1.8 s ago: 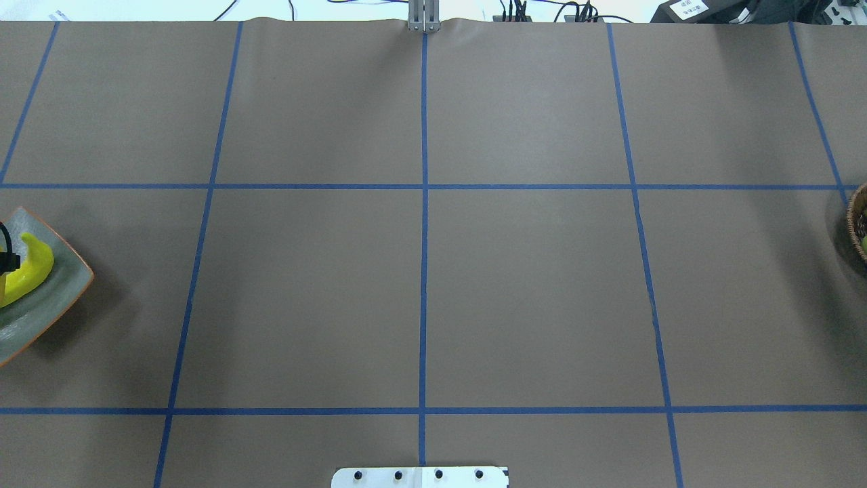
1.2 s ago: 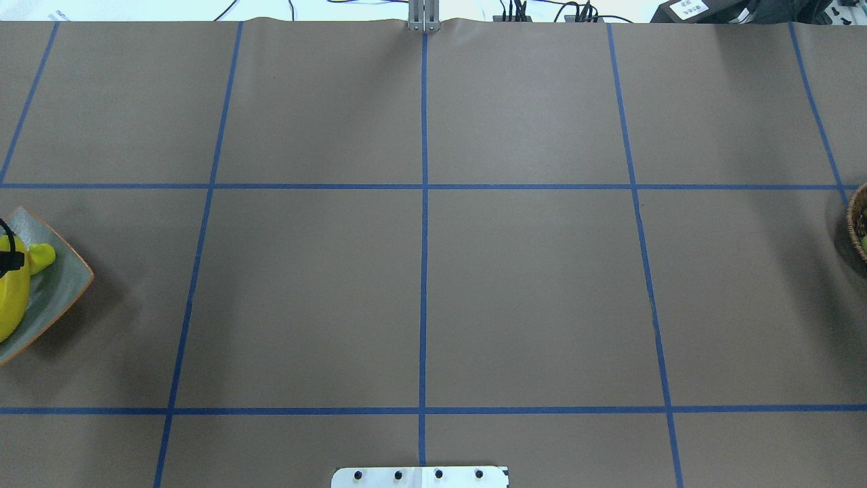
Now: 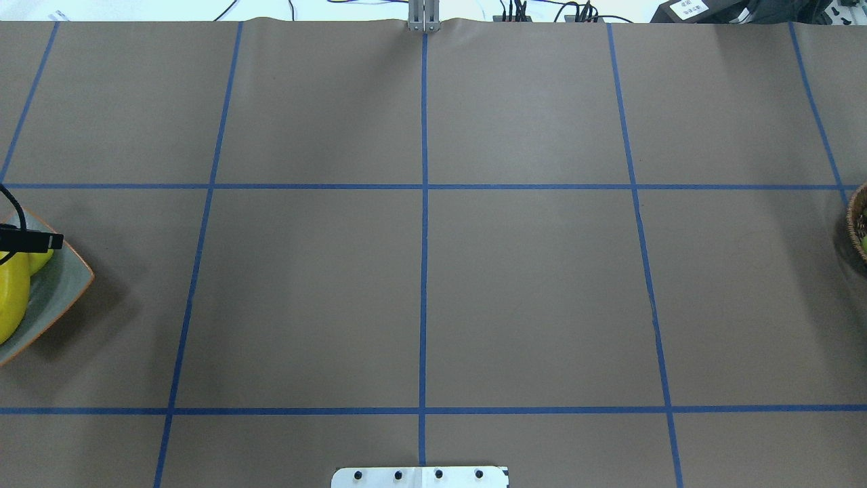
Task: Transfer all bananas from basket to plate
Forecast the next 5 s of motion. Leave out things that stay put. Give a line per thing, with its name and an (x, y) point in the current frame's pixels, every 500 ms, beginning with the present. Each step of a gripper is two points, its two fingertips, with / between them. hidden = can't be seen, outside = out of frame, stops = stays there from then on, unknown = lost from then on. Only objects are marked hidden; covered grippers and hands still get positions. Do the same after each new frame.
large curved yellow banana: hidden hidden hidden hidden hidden hidden (864, 206) hidden hidden (854, 94) (785, 92)
robot's left gripper: (8, 232)/(61, 242) (12, 225)/(63, 235) (12, 224)/(63, 233) (11, 223)/(62, 233) (12, 223)/(63, 232) (12, 223)/(64, 233) (13, 223)/(64, 233) (13, 223)/(64, 233) (19, 220)/(70, 230) (59, 193)/(107, 201) (144, 147)/(188, 145)
robot's right gripper: outside outside outside outside outside outside outside outside outside outside (775, 106)/(793, 100)

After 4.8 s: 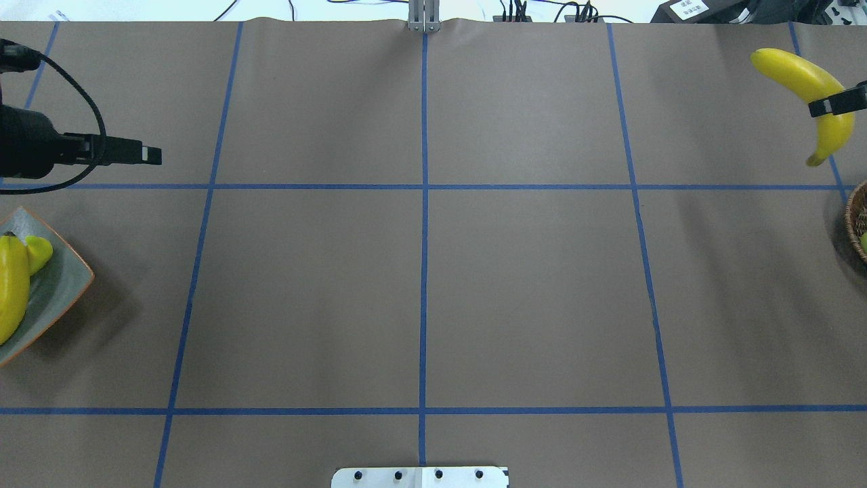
large curved yellow banana: (817, 95) (714, 85) (622, 97) (513, 125) (452, 159) (424, 182) (420, 188) (420, 193) (414, 199) (407, 205) (359, 217)
robot's left gripper: (112, 158)/(158, 160) (230, 146)/(272, 133) (316, 166)/(361, 140) (359, 167)/(404, 130) (378, 157)/(422, 110) (383, 158)/(425, 110) (391, 160)/(431, 115) (413, 155)/(433, 135) (411, 157)/(430, 136) (401, 161)/(419, 142) (354, 175)/(371, 157)
robot's right gripper: (808, 112)/(827, 104) (701, 99)/(719, 94) (608, 114)/(625, 111) (503, 146)/(523, 141) (441, 188)/(464, 182) (413, 211)/(438, 204) (406, 213)/(431, 206) (404, 212)/(429, 205) (395, 221)/(440, 207) (461, 171)/(514, 160) (603, 106)/(650, 99)

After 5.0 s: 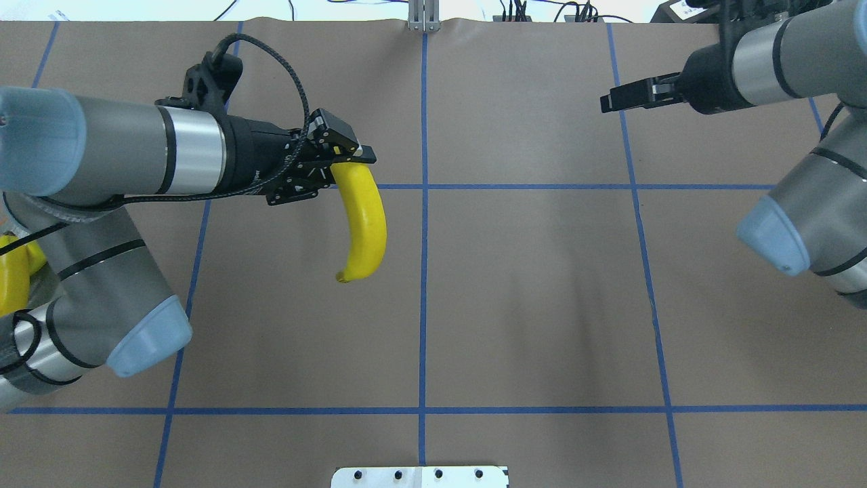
large curved yellow banana: (363, 217) (255, 232) (164, 232) (92, 238) (36, 254) (9, 272) (12, 261) (20, 269) (27, 291) (34, 299) (34, 294)
robot's left gripper: (357, 174)/(374, 156) (252, 195)/(267, 179) (163, 205)/(181, 195) (100, 208)/(123, 201) (21, 219)/(48, 217) outside/(7, 230) (5, 229)/(35, 230) (3, 239)/(35, 238) (27, 263)/(58, 258) (27, 266)/(58, 261) (22, 267)/(53, 262)
robot's right gripper: (598, 106)/(646, 100) (714, 98)/(762, 81) (797, 108)/(846, 84) (823, 117)/outside (827, 122)/outside stops

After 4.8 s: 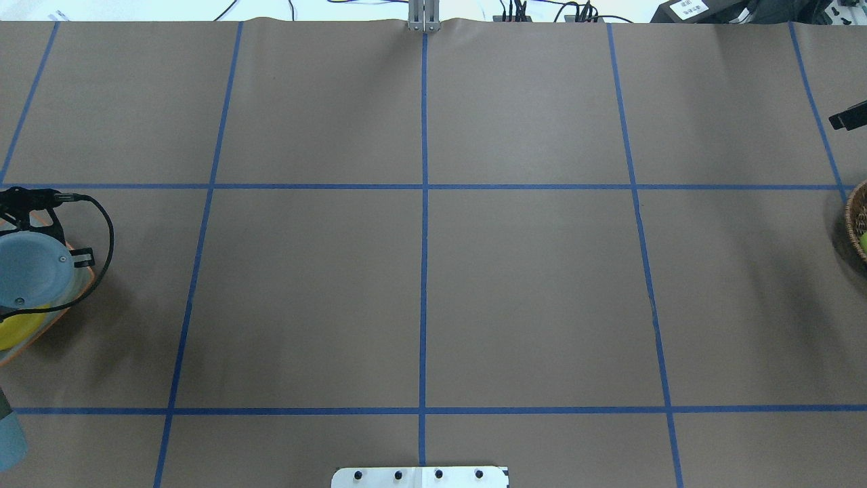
robot's left gripper: (22, 266)/(54, 262) (20, 265)/(53, 262) (2, 257)/(69, 256) (56, 230)/(124, 233) (126, 230)/(192, 232) (148, 230)/(214, 231) stops
robot's right gripper: (829, 124)/outside (828, 123)/outside (828, 123)/outside (835, 126)/outside outside outside outside outside outside outside outside

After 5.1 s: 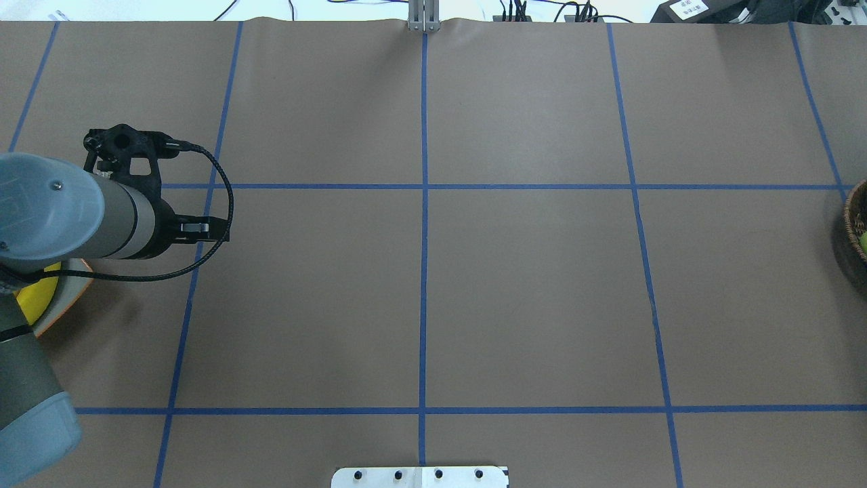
bright yellow banana: hidden hidden hidden (863, 79) (750, 88) (634, 106) (564, 119) (522, 139) (499, 169) (483, 189) (474, 195)
robot's left gripper: (150, 233)/(215, 234) (151, 233)/(217, 234) (155, 231)/(220, 232) (187, 220)/(252, 218) (252, 203)/(315, 201) (340, 202)/(395, 203) (401, 248)/(455, 253) (425, 246)/(481, 251) (430, 226)/(487, 228) (425, 215)/(482, 216) (426, 216)/(483, 216)
robot's right gripper: outside outside outside (851, 78)/outside (725, 55)/(750, 61) (622, 55)/(646, 72) (563, 69)/(586, 90) (515, 88)/(539, 110) (490, 117)/(514, 139) (490, 149)/(516, 171) (474, 154)/(501, 177)

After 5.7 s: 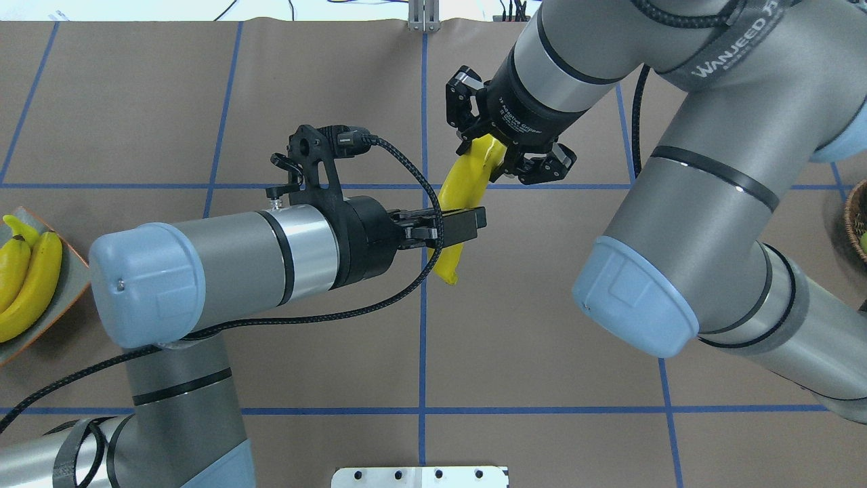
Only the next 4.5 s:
bright yellow banana: (462, 205) (461, 208) (460, 212) (437, 217) (369, 225) (263, 229) (139, 232) (63, 232) (37, 248) (10, 265)
robot's left gripper: (435, 215)/(482, 215) (448, 214)/(475, 214) (447, 213)/(474, 213) (433, 216)/(458, 216) (375, 226)/(398, 225) (263, 218)/(286, 218) (133, 230)/(156, 236) (46, 227)/(66, 242) outside/(7, 231) outside
robot's right gripper: (463, 153)/(491, 175) (461, 152)/(490, 172) (468, 131)/(523, 165) (550, 111)/(619, 133) (657, 87)/(724, 86) (763, 82)/(826, 68) (854, 106)/outside outside outside outside

